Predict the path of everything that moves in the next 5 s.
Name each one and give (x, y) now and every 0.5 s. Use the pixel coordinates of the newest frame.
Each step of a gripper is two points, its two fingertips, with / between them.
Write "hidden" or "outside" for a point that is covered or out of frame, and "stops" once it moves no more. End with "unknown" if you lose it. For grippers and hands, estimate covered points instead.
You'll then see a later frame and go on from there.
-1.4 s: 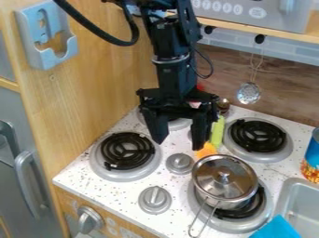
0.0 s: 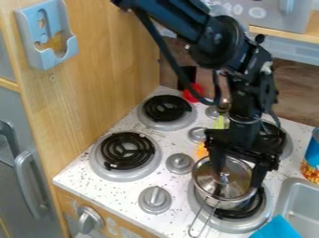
round steel pot lid: (225, 178) (225, 178) (225, 178) (225, 178) (225, 178) (224, 178) (223, 177) (224, 176) (217, 172) (188, 158) (155, 144)
black robot gripper: (218, 175)/(255, 187) (220, 176)/(256, 190) (220, 176)/(256, 191) (216, 173)/(252, 189) (212, 173)/(246, 188) (209, 177)/(239, 190) (205, 182)/(232, 193) (210, 180)/(227, 187) (207, 176)/(218, 180) (180, 160)/(191, 163) (148, 148)/(159, 150)

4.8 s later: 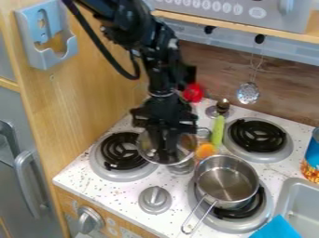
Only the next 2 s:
round steel pot lid: (166, 146) (148, 143) (139, 146) (139, 149) (141, 148)
black robot gripper: (159, 148)/(170, 150) (141, 147)/(152, 149) (133, 150)/(144, 151) (127, 150)/(146, 151) (120, 144)/(150, 145)

